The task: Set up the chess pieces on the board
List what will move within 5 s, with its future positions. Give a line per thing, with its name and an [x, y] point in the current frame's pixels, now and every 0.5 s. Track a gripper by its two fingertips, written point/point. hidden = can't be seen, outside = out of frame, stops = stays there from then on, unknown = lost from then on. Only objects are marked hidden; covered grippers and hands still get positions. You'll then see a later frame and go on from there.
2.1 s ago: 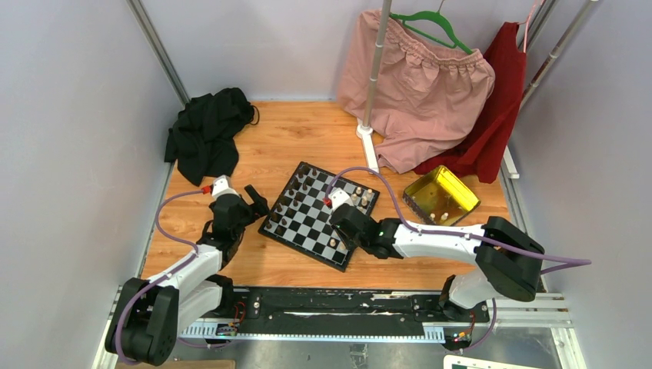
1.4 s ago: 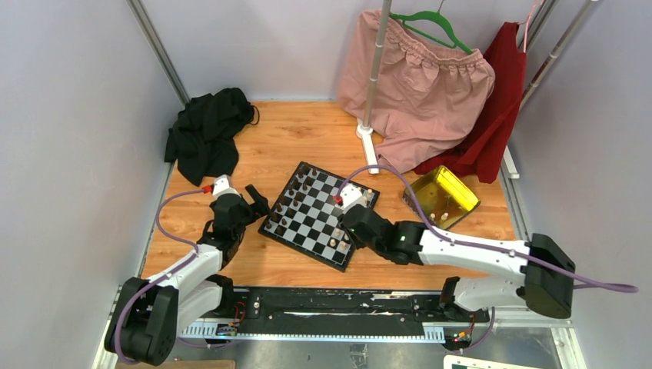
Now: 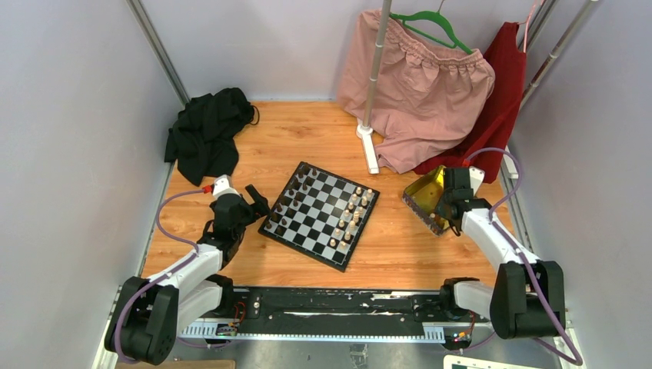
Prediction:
robot's right gripper: [444, 210]/[452, 214] [443, 211]/[451, 215] [444, 213]/[449, 215] [446, 213]/[448, 214] [439, 201]/[441, 202] [386, 202]/[387, 201] [338, 239]/[339, 238] [330, 251]/[332, 249] stops

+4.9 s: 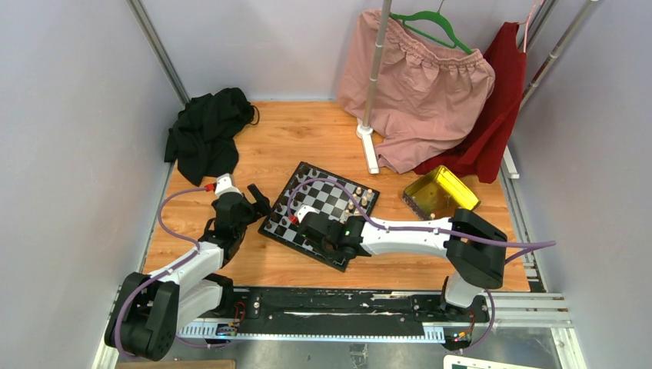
light wooden chess piece: [432, 216] [432, 216] [432, 216] hidden hidden [423, 224] [419, 219] [414, 206] hidden hidden hidden
robot's right gripper: [327, 251]/[328, 250] [325, 253]/[330, 247] [327, 231]/[333, 225] [395, 192]/[403, 190] [411, 198]/[418, 197] [412, 204]/[416, 204] [410, 199]/[410, 199] [408, 182]/[408, 182] [403, 179]/[407, 180] [402, 172]/[412, 174] [413, 190]/[423, 192]

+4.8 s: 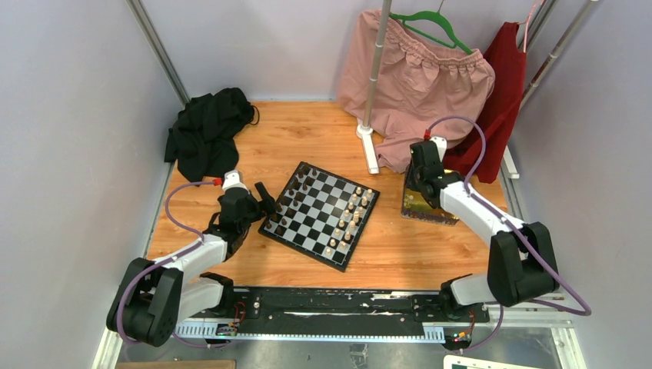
robot's right gripper: [411, 180]/[421, 183] [413, 196]/[422, 198] [409, 195]/[418, 197] [408, 197]/[415, 198] [410, 198]/[413, 198] [415, 192]/[418, 193] [400, 192]/[403, 192] [357, 216]/[360, 214] [340, 244]/[341, 242] [338, 249]/[340, 247] [337, 253]/[339, 251]

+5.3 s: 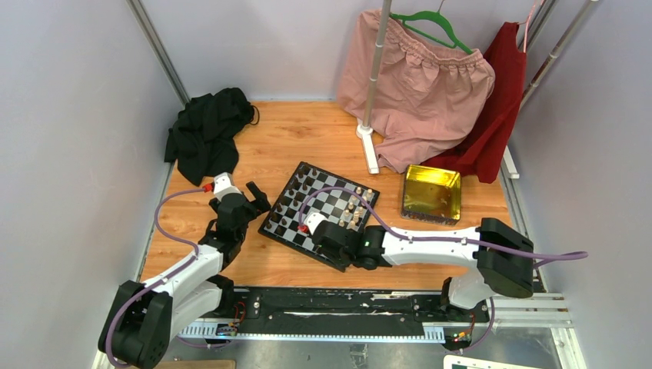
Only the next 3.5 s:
robot's right gripper: [335, 255]/[336, 252] [335, 256]/[337, 253] [334, 258]/[339, 251] [336, 256]/[342, 248] [348, 210]/[368, 195] [391, 195]/[421, 186] [396, 182]/[431, 178] [404, 147]/[432, 147]

